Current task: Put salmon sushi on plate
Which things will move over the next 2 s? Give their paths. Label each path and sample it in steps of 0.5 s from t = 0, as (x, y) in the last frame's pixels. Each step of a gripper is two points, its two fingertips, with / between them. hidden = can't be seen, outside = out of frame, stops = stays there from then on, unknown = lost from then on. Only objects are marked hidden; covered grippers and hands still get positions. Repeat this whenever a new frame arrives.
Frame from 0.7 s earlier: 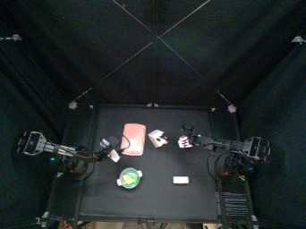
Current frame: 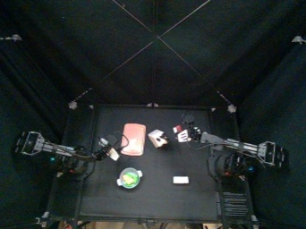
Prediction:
red and white salmon sushi: (178, 129) (160, 129) (147, 131) (141, 137) (135, 142)
robot's left gripper: (117, 140)/(124, 147) (116, 142)/(121, 151) (121, 153)/(123, 163) (122, 155)/(122, 165) (121, 155)/(122, 165)
robot's right gripper: (172, 133)/(178, 131) (156, 134)/(161, 130) (139, 138)/(145, 134) (132, 141)/(138, 137) (131, 145)/(137, 140)

